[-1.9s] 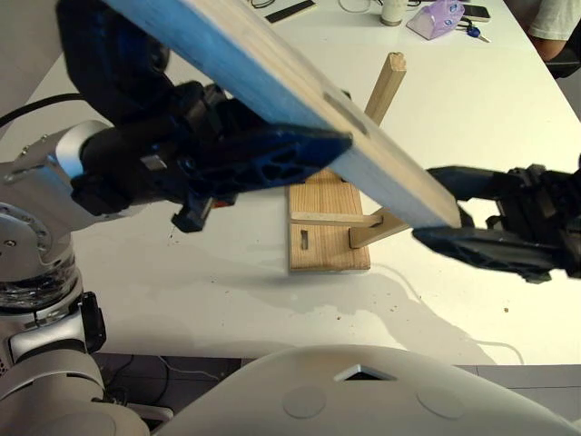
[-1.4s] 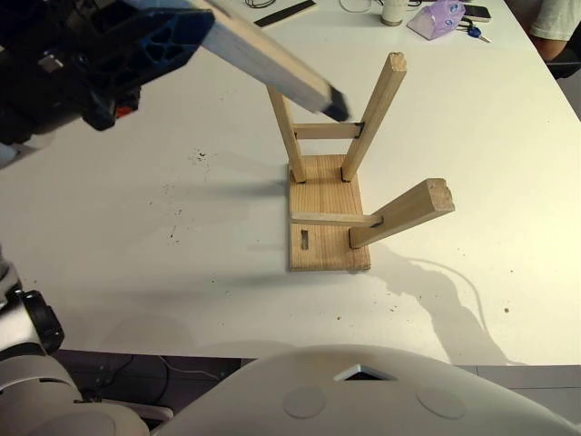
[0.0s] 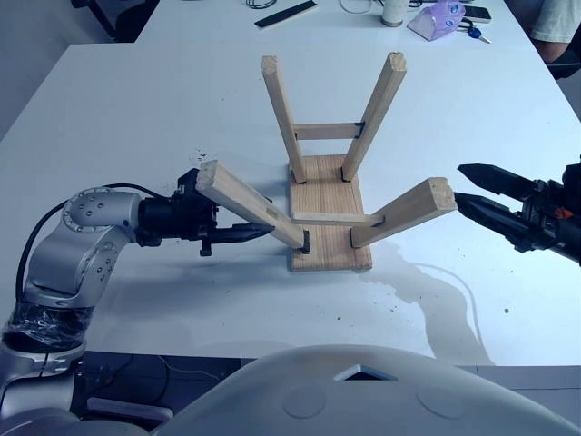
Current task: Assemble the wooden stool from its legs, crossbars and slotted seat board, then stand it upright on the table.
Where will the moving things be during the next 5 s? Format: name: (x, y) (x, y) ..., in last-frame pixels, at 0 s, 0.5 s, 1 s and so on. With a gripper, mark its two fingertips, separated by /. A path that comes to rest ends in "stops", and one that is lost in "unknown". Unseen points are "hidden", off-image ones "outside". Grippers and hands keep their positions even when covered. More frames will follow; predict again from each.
wooden stool leg: (263, 214) (268, 213) (269, 209) (273, 207) (277, 207) (277, 207) (278, 203) (280, 192) (282, 188) (283, 183) (298, 193)
wooden stool frame with slotted seat: (335, 177) (327, 175) (320, 170) (320, 168) (321, 167) (320, 168) (318, 165) (314, 156) (313, 152) stops
left gripper: (275, 228)/(271, 201) (282, 229)/(277, 202) (284, 226)/(276, 199) (288, 223)/(280, 198) (292, 223)/(285, 197) (293, 223)/(286, 197) (294, 219)/(286, 194) (294, 207)/(284, 183) (296, 203)/(285, 178) (298, 198)/(286, 174) (301, 229)/(294, 198)
right gripper: (451, 193)/(458, 167) (435, 209)/(445, 181) (422, 197)/(435, 167) (357, 162)/(379, 137) (290, 155)/(316, 136) (298, 143)/(324, 125) (361, 103)/(395, 85) (427, 132)/(467, 113) (413, 132)/(448, 112) (398, 132)/(430, 111) (423, 197)/(452, 176)

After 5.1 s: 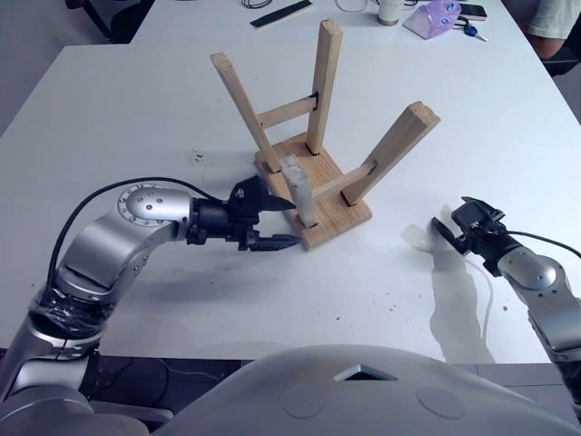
wooden stool leg: (302, 197) (281, 174) (276, 177) (317, 203) (359, 229) (325, 254) (299, 273) (301, 267) (304, 260) (316, 241) (344, 204)
wooden stool frame with slotted seat: (314, 153) (307, 144) (311, 144) (309, 166) (306, 188) (291, 201) (279, 210) (278, 206) (277, 202) (282, 197) (296, 189)
left gripper: (301, 240)/(297, 206) (357, 242)/(349, 206) (270, 185)/(256, 161) (300, 207)/(286, 179) (330, 228)/(317, 198) (327, 236)/(317, 207) (316, 239)/(307, 211) (273, 227)/(260, 201) (231, 215)/(213, 191) (208, 211)/(189, 187) (215, 218)/(198, 192)
right gripper: (433, 218)/(462, 198) (395, 237)/(416, 213) (389, 239)/(409, 215) (389, 219)/(413, 199) (389, 200)/(417, 183) (380, 222)/(406, 204) (373, 242)/(397, 222) (370, 255)/(394, 233) (368, 268)/(391, 245) (371, 270)/(394, 246) (381, 258)/(406, 233)

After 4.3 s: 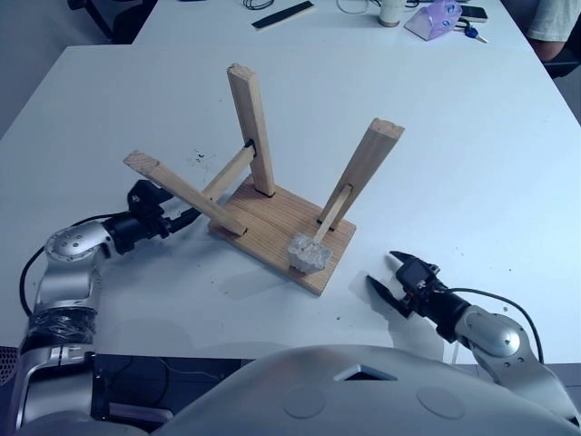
wooden stool leg: (305, 256) (333, 219) (361, 181) (389, 144) (385, 154) (382, 164) (378, 170) (373, 169) (358, 164) (340, 151) (321, 133)
wooden stool frame with slotted seat: (277, 200) (290, 192) (304, 184) (317, 176) (318, 185) (318, 194) (318, 200) (313, 202) (298, 201) (283, 197) (270, 193)
left gripper: (205, 208)/(185, 184) (212, 215)/(195, 190) (220, 223)/(204, 195) (227, 230)/(213, 201) (226, 233)/(215, 204) (224, 237)/(216, 206) (232, 241)/(229, 211) (246, 249)/(247, 218) (247, 262)/(247, 234) (252, 279)/(248, 253) (261, 296)/(253, 269)
right gripper: (367, 275)/(389, 252) (377, 263)/(401, 238) (387, 250)/(412, 224) (398, 238)/(424, 211) (402, 250)/(427, 223) (407, 261)/(430, 236) (398, 267)/(420, 242) (382, 266)/(406, 239) (386, 265)/(410, 235) (392, 252)/(414, 220) (399, 229)/(421, 196)

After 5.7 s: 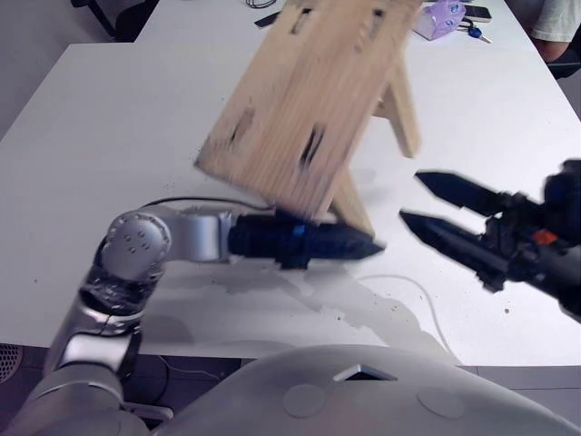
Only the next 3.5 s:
wooden stool leg: (313, 59) (280, 70) (273, 73) stops
wooden stool frame with slotted seat: (325, 121) (316, 92) (314, 86) stops
left gripper: (386, 247)/(374, 237) (350, 210)/(335, 201) (265, 176)/(242, 170) (249, 160)/(221, 155) (244, 156)/(215, 154) (236, 155)/(208, 155) (231, 154)/(204, 156) (231, 153)/(205, 155)
right gripper: (399, 213)/(415, 174) (389, 217)/(411, 190) (423, 182)/(455, 177) (413, 169)/(445, 169) (417, 165)/(447, 165) (427, 162)/(455, 161) (433, 159)/(460, 157) (435, 157)/(461, 155)

